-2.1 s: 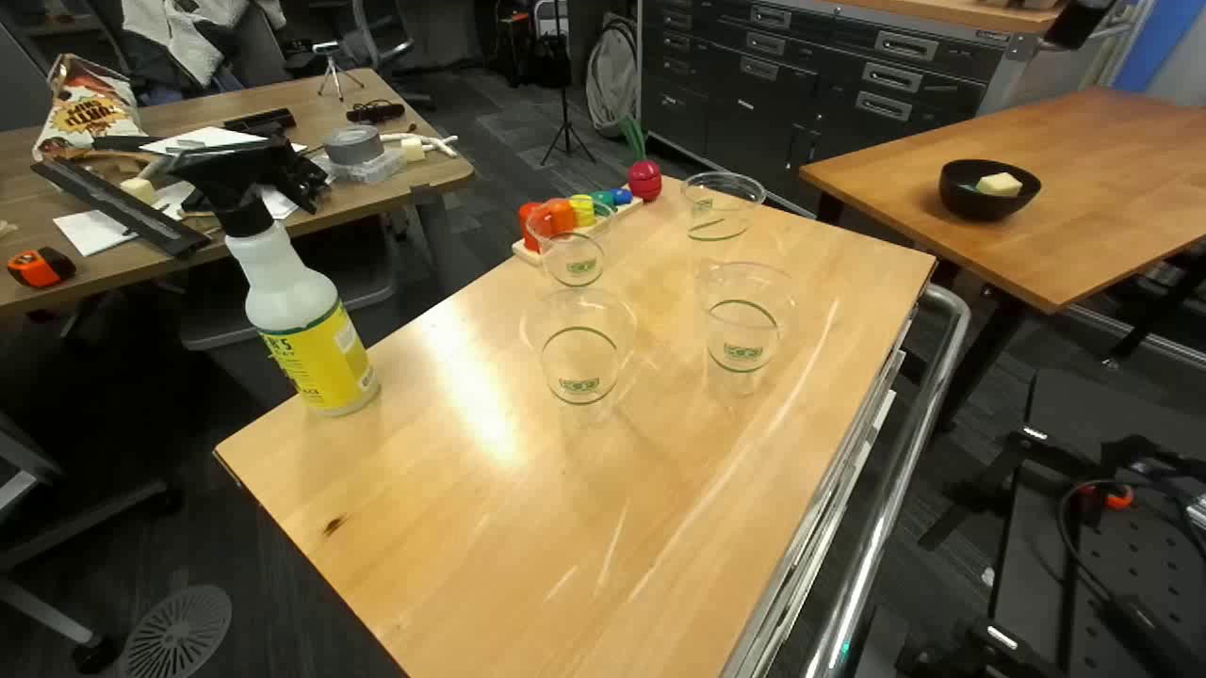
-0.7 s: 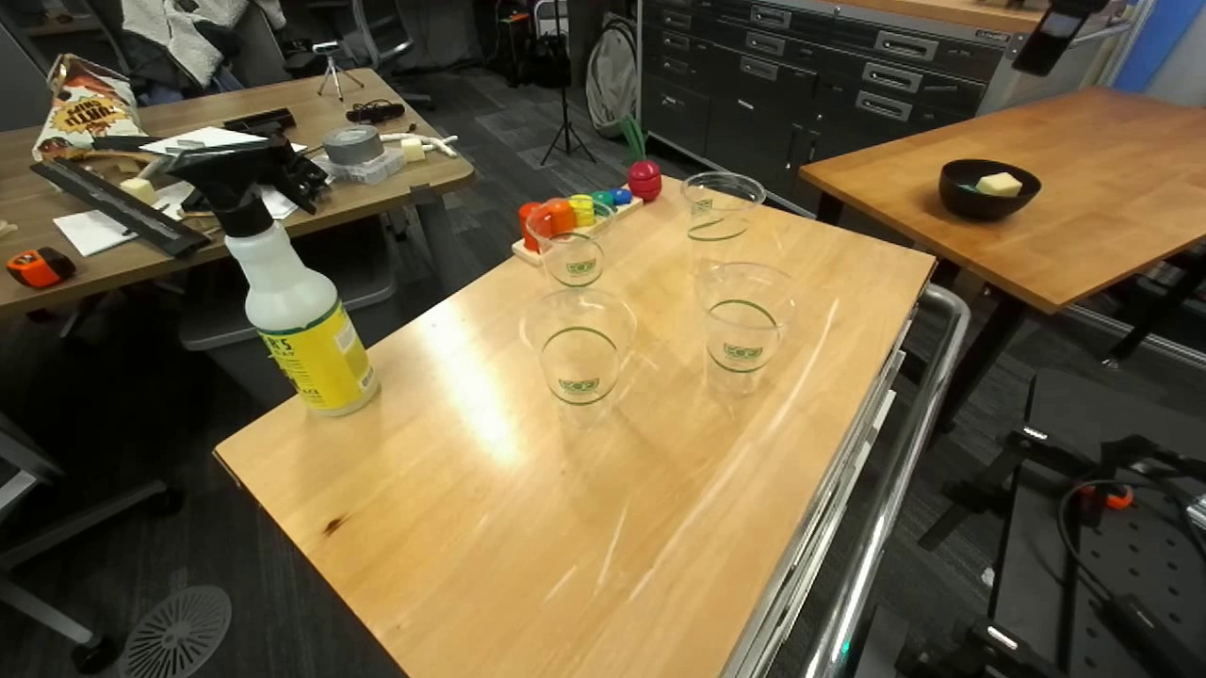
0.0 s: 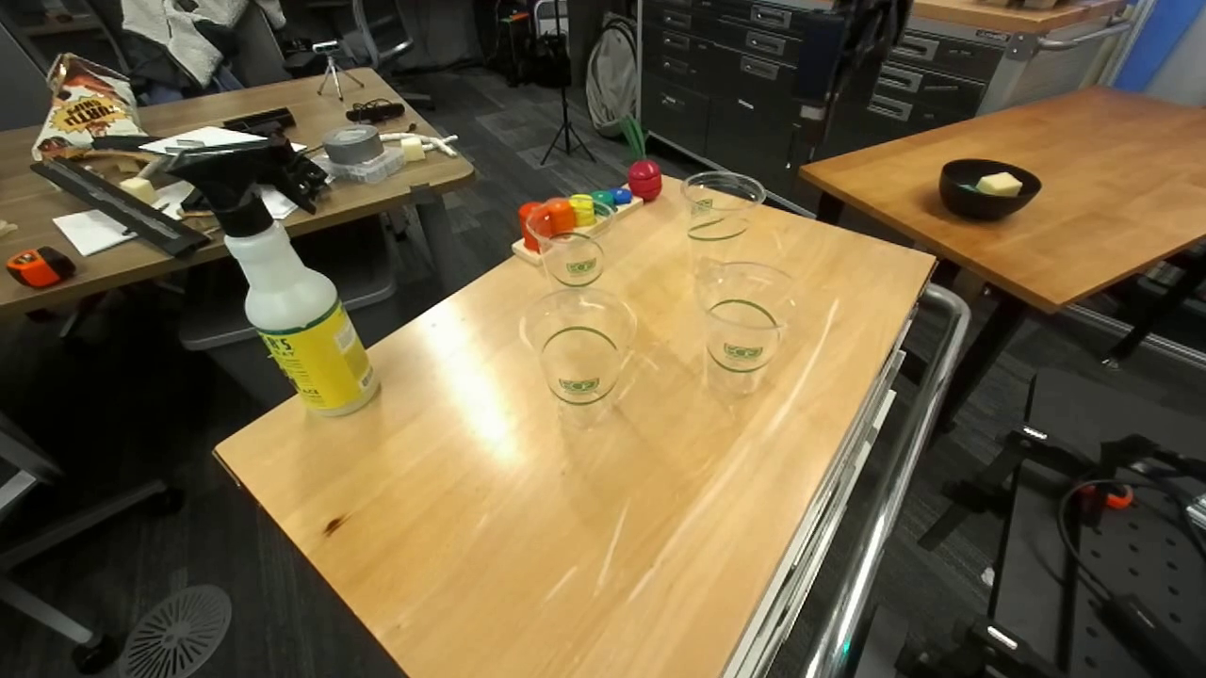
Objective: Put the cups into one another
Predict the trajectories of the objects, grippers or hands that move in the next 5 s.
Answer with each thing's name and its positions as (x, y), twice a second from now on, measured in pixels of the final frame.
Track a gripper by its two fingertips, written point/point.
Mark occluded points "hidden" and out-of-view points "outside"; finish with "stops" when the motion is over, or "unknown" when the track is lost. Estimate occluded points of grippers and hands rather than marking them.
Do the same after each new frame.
clear plastic cup with green swirl: (718, 220) (718, 220) (718, 220) (718, 220) (720, 217) (727, 208) (771, 141) (823, 115) (825, 174) (778, 239) (765, 243)
gripper: (856, 109)/(814, 147) (790, 132)/(741, 166) (786, 160)/(736, 188) (767, 186)/(736, 196) (755, 190)/(751, 191) (761, 186)/(756, 187) (805, 93)/(801, 94) (877, 27)/(875, 25) (869, 129)/(867, 129) (807, 184)/(806, 184) (791, 186)/(790, 187)

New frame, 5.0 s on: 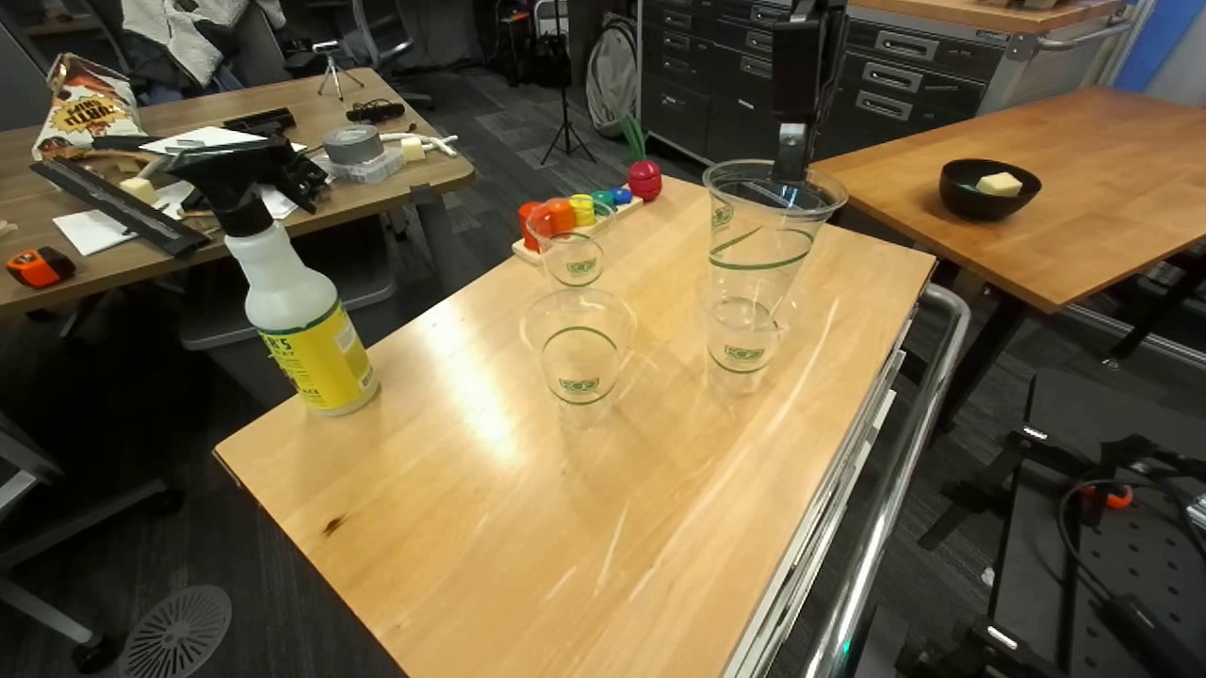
clear plastic cup with green swirl: (765, 243) (772, 238) (759, 286) (750, 320) (750, 320) (752, 319) (755, 319) (761, 311) (741, 236) (602, 75) (589, 97)
clear plastic cup with green stripe: (744, 330) (737, 330) (743, 328) (748, 328) (748, 328) (750, 327) (753, 326) (759, 318) (740, 246) (602, 88) (589, 109)
gripper: (791, 186)/(790, 187) (799, 182)/(798, 183) (786, 214)/(784, 215) (791, 240)/(782, 250) (797, 231)/(785, 256) (789, 263)/(779, 299) (774, 285)/(763, 305) (780, 291)/(779, 293) (774, 217)/(771, 218) (631, 48)/(626, 48) (582, 88)/(577, 89)

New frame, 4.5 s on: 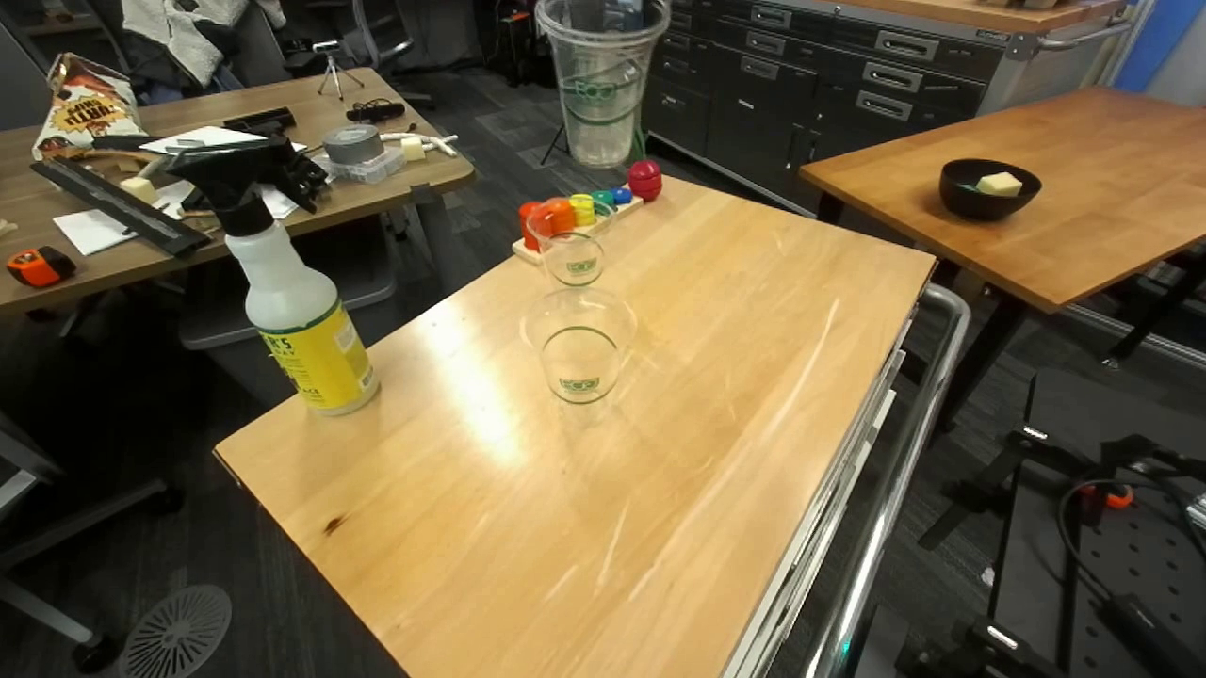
clear plastic cup with green swirl: (603, 73) (590, 95) (576, 117) (563, 139) (551, 157) (561, 179) (570, 221) (572, 242) (573, 245) (578, 243) (590, 238)
clear plastic cup with green stripe: (603, 87) (590, 107) (577, 128) (565, 148) (553, 165) (563, 186) (570, 228) (572, 249) (573, 250) (578, 249) (590, 245)
gripper: (640, 53)/(635, 53) (581, 84)/(577, 85) (592, 101)/(588, 102) (598, 120)/(594, 121) (585, 143)/(581, 144) (590, 157)/(586, 158) (602, 180)/(592, 183) (606, 171)/(571, 184) (616, 181)/(576, 206) (620, 209)/(597, 225) (615, 222)/(611, 225)

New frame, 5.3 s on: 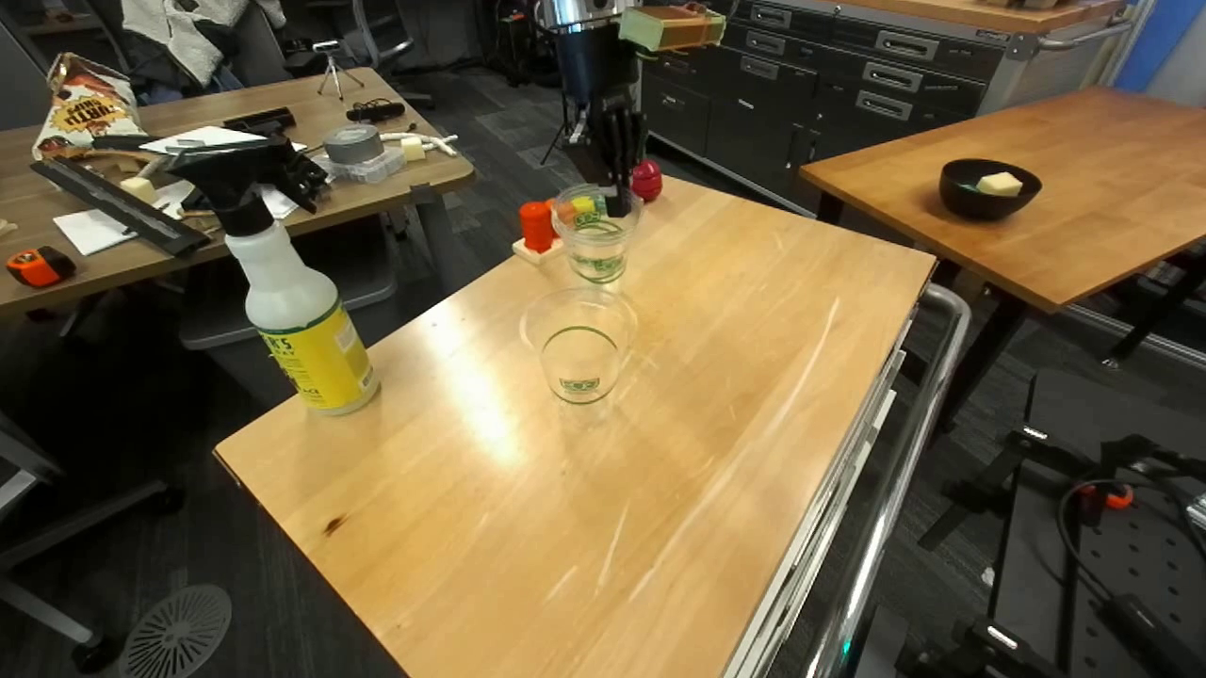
clear plastic cup with green swirl: (596, 237) (654, 170) (670, 131) (606, 149) (562, 198) (569, 244) (596, 275) (592, 308) (585, 332) stops
clear plastic cup with green stripe: (596, 243) (656, 177) (672, 139) (608, 158) (563, 207) (570, 254) (598, 284) (592, 316) (585, 340) stops
clear plastic cup with green stripe: (597, 249) (657, 185) (674, 149) (609, 168) (563, 216) (570, 261) (598, 292) (592, 324) (585, 346) stops
gripper: (624, 216)/(620, 219) (684, 152)/(680, 154) (713, 84)/(709, 86) (642, 102)/(637, 102) (584, 166)/(579, 167) (596, 198)/(592, 200) (621, 229)/(618, 231) (619, 270)/(616, 272) (601, 260)/(591, 271) (609, 182)/(585, 211) (628, 10)/(571, 30)

